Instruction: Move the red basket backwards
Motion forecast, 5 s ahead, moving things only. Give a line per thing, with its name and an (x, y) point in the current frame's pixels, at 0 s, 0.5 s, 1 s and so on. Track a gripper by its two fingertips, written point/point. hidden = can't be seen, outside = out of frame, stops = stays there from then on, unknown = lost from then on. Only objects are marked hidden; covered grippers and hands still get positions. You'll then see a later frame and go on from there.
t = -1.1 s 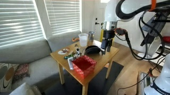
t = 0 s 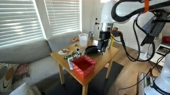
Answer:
red woven basket: (84, 66) (84, 66) (84, 66) (84, 66) (84, 65) (83, 64) (83, 51) (83, 41) (80, 31) (76, 30) (75, 34)
gripper: (104, 52)/(100, 54) (96, 54)/(93, 56) (94, 54)/(90, 57) (93, 58)/(87, 60) (91, 62)/(88, 63) (91, 63)/(91, 63) (88, 48)/(88, 48) (89, 43)/(89, 43) (87, 31)/(87, 31) (83, 32)/(82, 32) (81, 36)/(80, 36)

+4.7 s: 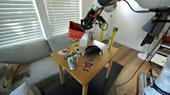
red woven basket: (76, 30) (75, 38) (73, 42) (66, 41) (59, 43) (60, 48) (67, 50) (71, 50) (73, 48) (72, 48) (69, 47)
white sunglasses: (78, 52) (78, 52) (78, 52) (78, 52) (78, 52) (78, 52) (80, 53) (83, 53) stops
green packet: (69, 56) (69, 56) (69, 56) (69, 56) (69, 56) (70, 56) (75, 57) (79, 57) (80, 57) stops
wooden block: (83, 52) (83, 52) (83, 52) (83, 52) (83, 52) (83, 52) (84, 52) (86, 52) stops
wooden block: (71, 53) (71, 53) (71, 53) (71, 53) (71, 53) (71, 53) hidden hidden hidden hidden (78, 49)
gripper: (83, 32)/(82, 32) (81, 40)/(80, 40) (80, 41)/(80, 41) (76, 40)/(75, 40) (66, 44)/(66, 44) (67, 50)/(67, 50) (74, 51)/(74, 51) (80, 52)/(80, 52) (81, 50)/(80, 50) (79, 48)/(78, 48) (74, 47)/(74, 47)

